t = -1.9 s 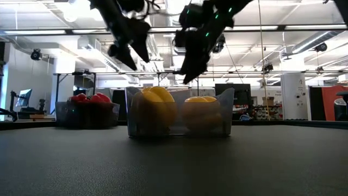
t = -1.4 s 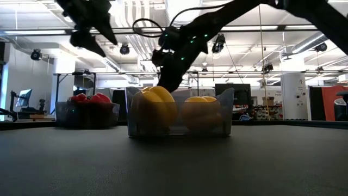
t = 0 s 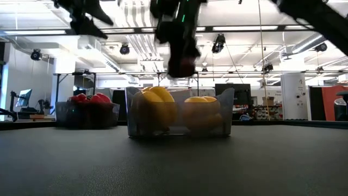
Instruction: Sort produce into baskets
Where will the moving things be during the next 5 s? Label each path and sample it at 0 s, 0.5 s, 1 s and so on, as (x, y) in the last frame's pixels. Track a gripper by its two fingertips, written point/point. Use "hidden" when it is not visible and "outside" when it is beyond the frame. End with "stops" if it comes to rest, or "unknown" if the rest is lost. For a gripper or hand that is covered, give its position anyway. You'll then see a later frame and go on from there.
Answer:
left gripper: (113, 25)/(108, 39) (117, 11)/(116, 21) (120, 0)/(123, 6) (119, 0)/(122, 2) (119, 0)/(123, 2) (117, 0)/(122, 6) (97, 3)/(106, 19) (59, 2)/(72, 28) (16, 0)/(34, 34) (0, 5)/(14, 39) (0, 68)/(0, 79)
right gripper: (174, 77)/(189, 71) outside outside outside outside outside outside (259, 26)/(261, 26) (209, 30)/(212, 30) (205, 32)/(211, 32) (207, 35)/(214, 36)

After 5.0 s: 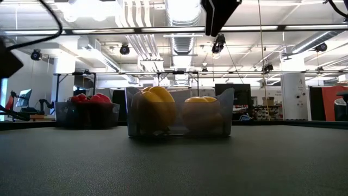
dark red apple: hidden hidden (75, 99) (131, 108) (198, 109) (329, 98) (347, 95) (328, 86) (307, 76) hidden hidden
left gripper: (0, 68)/(0, 79) (0, 79)/(5, 82) (82, 106)/(57, 95) (154, 101)/(106, 122) (141, 58)/(134, 111) (74, 46)/(80, 84) (70, 69)/(73, 101) (71, 70)/(74, 102) (71, 72)/(75, 103) (70, 69)/(75, 103) (69, 65)/(76, 101)
right gripper: (207, 35)/(214, 36) (212, 35)/(217, 35) (233, 8)/(237, 9) outside (222, 1)/(227, 3) (216, 44)/(221, 45) (256, 1)/(313, 30) (269, 47)/(325, 64) (283, 93)/(337, 98) outside outside

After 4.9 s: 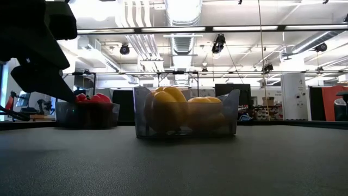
red and yellow apple: hidden hidden hidden hidden hidden hidden hidden hidden hidden (54, 83) (68, 104)
left gripper: (70, 66)/(76, 102) (67, 62)/(73, 100) (68, 58)/(75, 97) (58, 52)/(70, 95) (16, 33)/(48, 87) outside outside outside (7, 71)/(33, 50) (42, 87)/(89, 51) (78, 110)/(94, 84)
right gripper: outside outside outside outside outside outside outside outside outside (275, 8)/(288, 11) (232, 42)/(247, 36)

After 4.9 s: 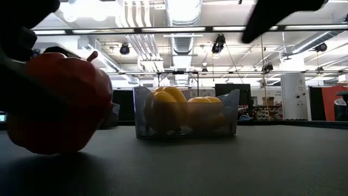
red and yellow apple: (60, 103) (101, 106) (142, 108) (145, 108) (186, 81) (328, 0) hidden hidden hidden hidden hidden
left gripper: (68, 109)/(87, 82) (120, 115)/(120, 94) (172, 121)/(152, 106) (165, 119)/(141, 106) (136, 103)/(122, 93) (77, 90)/(90, 85) (82, 90)/(92, 85) (79, 94)/(89, 86) (75, 94)/(86, 88) (70, 94)/(83, 89) (71, 98)/(85, 95)
right gripper: (244, 42)/(256, 33) (186, 43)/(215, 51) (129, 44)/(174, 69) (123, 88)/(175, 106) (124, 93)/(178, 107) outside outside outside outside outside outside

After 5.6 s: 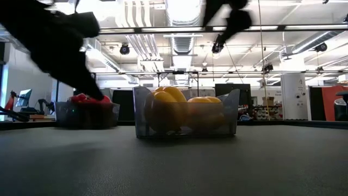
left gripper: (99, 100)/(104, 98) (118, 91)/(132, 90) (120, 88)/(134, 89) (123, 85)/(136, 87) (134, 73)/(143, 71) (143, 51)/(146, 38) (133, 33)/(130, 12) (111, 35)/(101, 13) (97, 50)/(83, 32) (93, 57)/(78, 40) (93, 56)/(76, 38)
right gripper: (203, 28)/(216, 46) (181, 38)/(180, 31) (208, 47)/(216, 45) (235, 57)/(252, 59) (242, 37)/(262, 54) (261, 21)/(275, 48) (278, 27)/(286, 55) (281, 31)/(286, 61) stops

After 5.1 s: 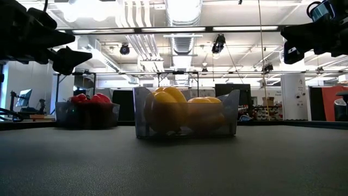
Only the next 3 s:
right gripper: (281, 33)/(286, 63) (279, 32)/(288, 63) (278, 32)/(290, 63) (277, 33)/(292, 64) (275, 39)/(291, 68) (275, 40)/(292, 68) (275, 43)/(292, 70)

